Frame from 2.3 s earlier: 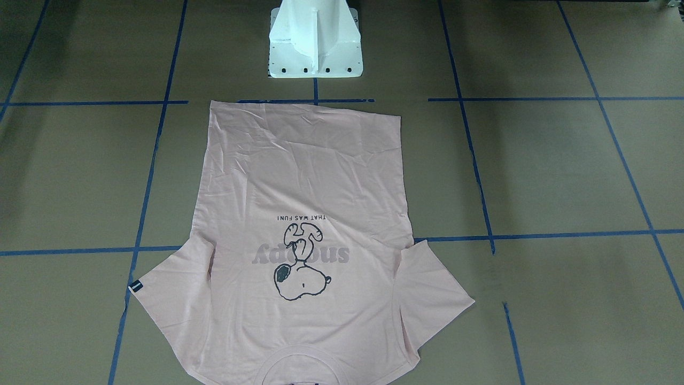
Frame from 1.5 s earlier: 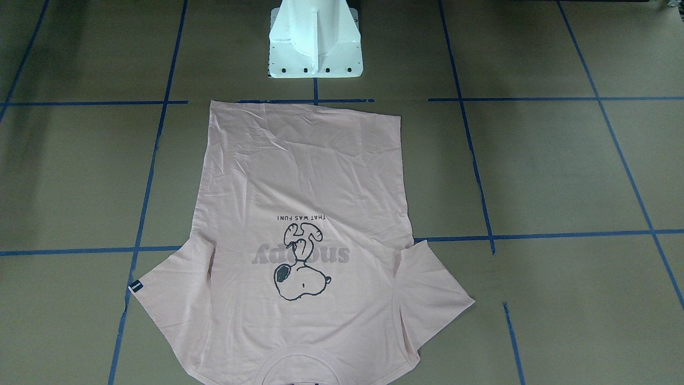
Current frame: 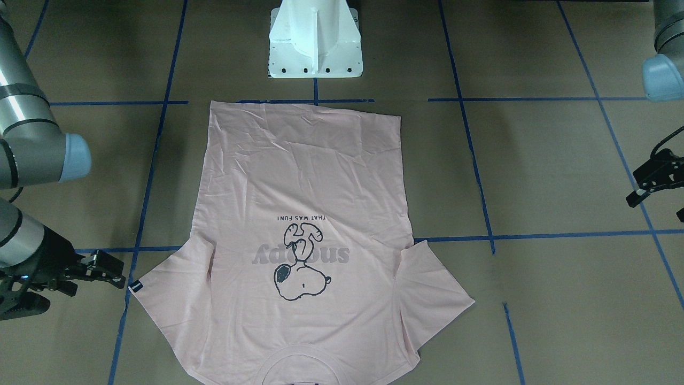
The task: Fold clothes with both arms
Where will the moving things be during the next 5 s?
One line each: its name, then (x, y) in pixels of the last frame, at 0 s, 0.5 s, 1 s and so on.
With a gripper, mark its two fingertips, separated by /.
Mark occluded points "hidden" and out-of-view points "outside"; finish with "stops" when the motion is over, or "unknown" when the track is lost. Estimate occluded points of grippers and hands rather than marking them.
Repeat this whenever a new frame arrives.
robot's left gripper: (679, 219)/(631, 204) (678, 219)/(630, 205) (677, 218)/(629, 202) (678, 217)/(630, 202) (678, 217)/(630, 202) (678, 218)/(630, 203) (678, 218)/(631, 203) (677, 221)/(629, 206) (611, 239)/(566, 231) (525, 269)/(483, 271) (496, 292)/(458, 294)
robot's right gripper: (120, 283)/(75, 291) (153, 280)/(111, 286) (155, 282)/(116, 287) (147, 285)/(127, 288) (142, 291)/(141, 291) (188, 287)/(187, 288) (257, 285)/(256, 285) (277, 288)/(254, 294) (277, 263)/(232, 269) (198, 239)/(149, 243) (139, 238)/(88, 245)

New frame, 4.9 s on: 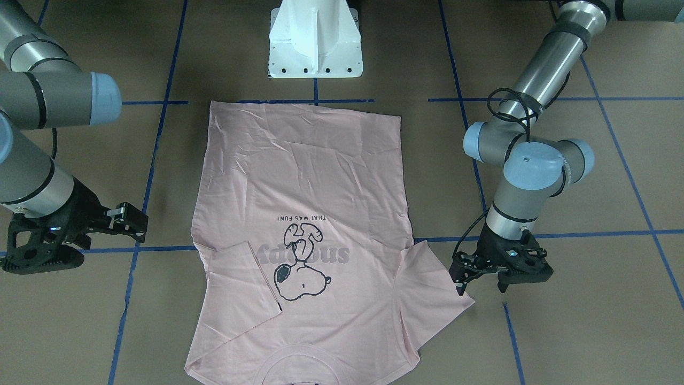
robot's left gripper: (500, 290)/(461, 292) (489, 298)/(453, 300) (486, 303)/(454, 304) (474, 306)/(461, 307) (454, 305)/(454, 305) (369, 289)/(368, 289) (343, 288)/(342, 288) (348, 285)/(324, 287) (365, 249)/(324, 250) (412, 197)/(372, 194) (422, 182)/(383, 177)
robot's right gripper: (144, 238)/(94, 245) (134, 238)/(84, 245) (134, 239)/(84, 245) (135, 239)/(84, 245) (135, 239)/(85, 245) (133, 239)/(83, 245) (130, 239)/(81, 244) (128, 242)/(80, 248) (144, 219)/(99, 222) (182, 162)/(144, 160) (231, 131)/(197, 127)

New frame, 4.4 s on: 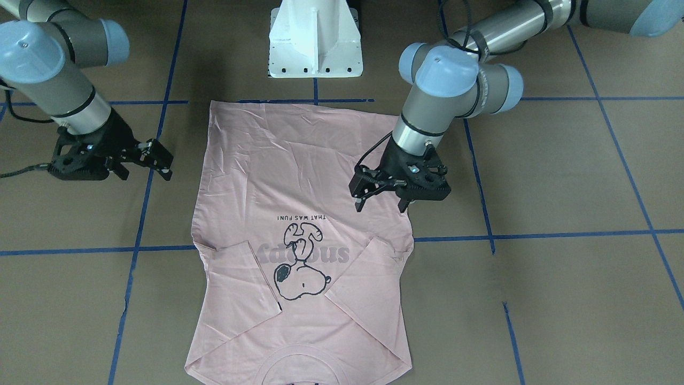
robot's left gripper: (399, 211)/(359, 209) (423, 184)/(384, 179) (417, 179)/(378, 174) (412, 177)/(374, 173) (411, 177)/(373, 172) (410, 177)/(372, 172) (410, 176)/(372, 172) (409, 176)/(371, 171) (410, 171)/(373, 169) (395, 123)/(366, 130) (388, 97)/(363, 109)
robot's right gripper: (170, 177)/(130, 177) (219, 137)/(185, 134) (235, 121)/(203, 117) (234, 113)/(202, 109) (231, 110)/(199, 106) (230, 109)/(199, 105) (223, 110)/(210, 109) (218, 109)/(217, 109) (222, 103)/(221, 103) stops

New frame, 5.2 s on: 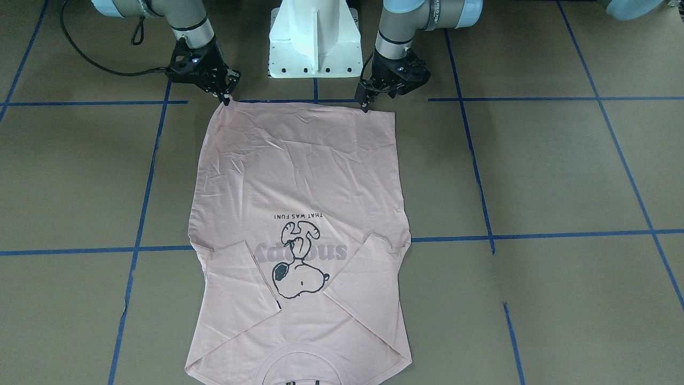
pink Snoopy T-shirt: (300, 249) (300, 249) (300, 249) (300, 249) (300, 249) (300, 249) (302, 241) (307, 221) (310, 220) (313, 220) (315, 223)
robot's left gripper: (390, 99)/(364, 111) (395, 106)/(371, 120) (394, 108)/(373, 120) (395, 109)/(375, 120) (391, 111)/(377, 119) (384, 115)/(383, 115) (387, 106)/(387, 107) (384, 69)/(384, 69) (387, 48)/(387, 48) (397, 77)/(396, 77) (423, 135)/(422, 135)
robot's right gripper: (227, 104)/(226, 104) (228, 104)/(227, 104) (227, 105)/(226, 105) (226, 106)/(225, 106) (226, 106)/(225, 106) (226, 106)/(225, 106) (222, 98)/(221, 98) (213, 69)/(212, 69) (215, 52)/(214, 52) (226, 100)/(225, 100) (216, 170)/(215, 170)

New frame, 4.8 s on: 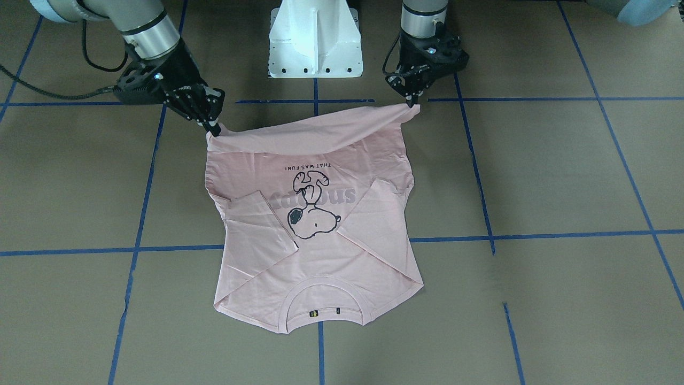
pink Snoopy T-shirt: (314, 219) (315, 228) (317, 237) (318, 244) stops
robot's left gripper: (411, 107)/(411, 107) (425, 177)/(425, 177) (437, 244)/(437, 244) (442, 270)/(441, 270) (433, 274)/(432, 274) (434, 272)/(428, 275) (446, 256)/(413, 275) (438, 234)/(402, 253) (433, 228)/(397, 246) (432, 226)/(397, 244) (427, 222)/(392, 240)
robot's right gripper: (218, 134)/(217, 134) (218, 205)/(217, 205) (219, 273)/(218, 273) (207, 299)/(206, 298) (212, 298)/(211, 298) (221, 293)/(211, 290) (226, 273)/(192, 268) (213, 231)/(180, 228) (220, 212)/(188, 208) (232, 196)/(199, 192) (233, 192)/(202, 187)

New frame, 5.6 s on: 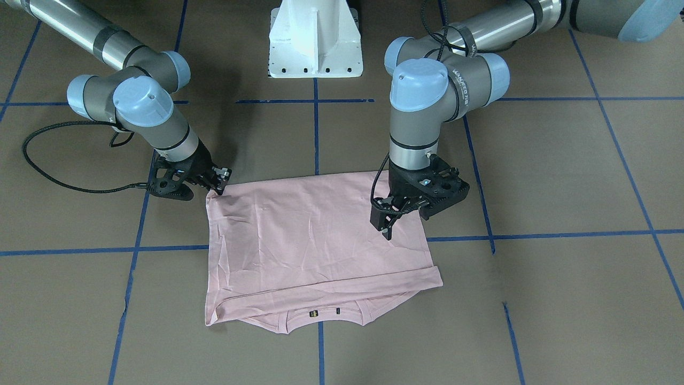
pink Snoopy T-shirt: (320, 248) (297, 219) (274, 191) (257, 169) (256, 164) (254, 159) (253, 156) (254, 157) (256, 160) (258, 163) (260, 165)
robot's left gripper: (423, 220)/(388, 237) (421, 216)/(385, 233) (415, 209)/(379, 224) (408, 197)/(373, 211) (386, 172)/(352, 183) (372, 144)/(344, 158) (375, 138)/(349, 153) (375, 138)/(350, 152) (367, 144)/(356, 150) (361, 149)/(361, 149) (379, 178)/(379, 178)
robot's right gripper: (224, 192)/(213, 190) (213, 189)/(212, 189) (198, 138)/(197, 138) (218, 65)/(215, 65) (248, 56)/(224, 56) (252, 77)/(223, 78) (251, 83)/(221, 83) stops

